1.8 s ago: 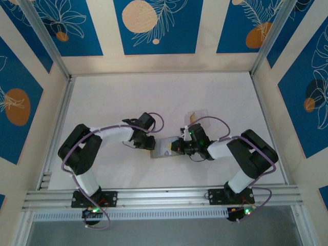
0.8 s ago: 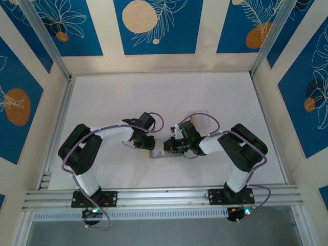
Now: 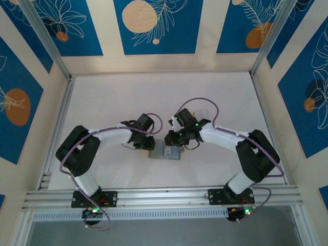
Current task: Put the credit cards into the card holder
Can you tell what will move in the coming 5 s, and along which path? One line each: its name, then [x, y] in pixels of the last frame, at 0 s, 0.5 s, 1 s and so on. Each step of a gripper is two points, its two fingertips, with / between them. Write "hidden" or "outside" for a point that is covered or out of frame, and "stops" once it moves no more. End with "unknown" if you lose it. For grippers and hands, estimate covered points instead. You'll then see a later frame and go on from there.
robot's left gripper: [149, 148]/[152, 149] [149, 148]/[152, 149] [149, 147]/[153, 148] [162, 141]/[165, 142] [164, 145]/[167, 146] stops
robot's right gripper: [166, 144]/[168, 144] [166, 148]/[170, 148] [173, 147]/[177, 147] [175, 146]/[180, 147] [176, 145]/[180, 146] [174, 146]/[179, 147] [173, 147]/[177, 148] [174, 148]/[177, 148] [173, 147]/[177, 148] stops

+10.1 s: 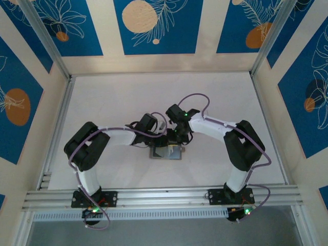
white credit card: [171, 145] [169, 144] [168, 144] [167, 143] [167, 143] [169, 141] [167, 142] [166, 143] [165, 144] [163, 146] [162, 148]
robot's left gripper: [166, 145]/[168, 145] [156, 148]/[160, 147] [148, 145]/[153, 146] [148, 148]/[154, 149] stops
robot's right gripper: [171, 144]/[171, 144] [172, 140]/[173, 140] [169, 141]/[170, 141] [167, 141]/[167, 141] [168, 141]/[168, 141] [170, 139]/[170, 139] [167, 139]/[167, 139] [168, 142]/[169, 143] [167, 142]/[167, 142] [167, 146]/[167, 146] [168, 149]/[168, 149]

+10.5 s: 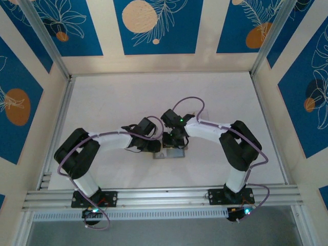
robot's left gripper: [153, 150]/[159, 150] [153, 150]/[159, 150] [153, 150]/[159, 150] [153, 150]/[159, 150] [153, 150]/[159, 150] [153, 150]/[159, 150] [144, 152]/[152, 152] [144, 147]/[150, 147] [151, 147]/[155, 147] [157, 146]/[158, 146] [159, 145]/[160, 145]
robot's right gripper: [166, 146]/[168, 147] [169, 145]/[174, 145] [171, 145]/[176, 144] [170, 145]/[175, 145] [170, 143]/[171, 143] [162, 146]/[163, 146] [159, 143]/[163, 144] [162, 149]/[163, 149] [162, 145]/[162, 145] [187, 126]/[190, 127] [194, 117]/[198, 117]

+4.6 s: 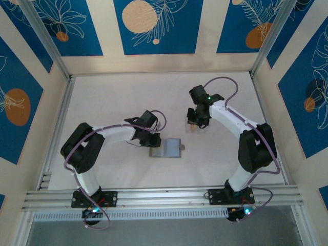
orange credit card: [193, 122] [193, 122] [192, 122] [190, 122] [188, 122] [190, 122] [191, 122] [191, 119] [191, 115] [187, 116] [176, 123]
robot's right gripper: [191, 123]/[194, 123] [195, 117]/[198, 117] [194, 118]/[198, 118] [190, 118]/[194, 118] [189, 117]/[193, 117] [188, 120]/[191, 120] [191, 120]/[194, 120] [194, 119]/[196, 119] [194, 118]/[195, 118] [195, 113]/[195, 113] [177, 122]/[177, 122]

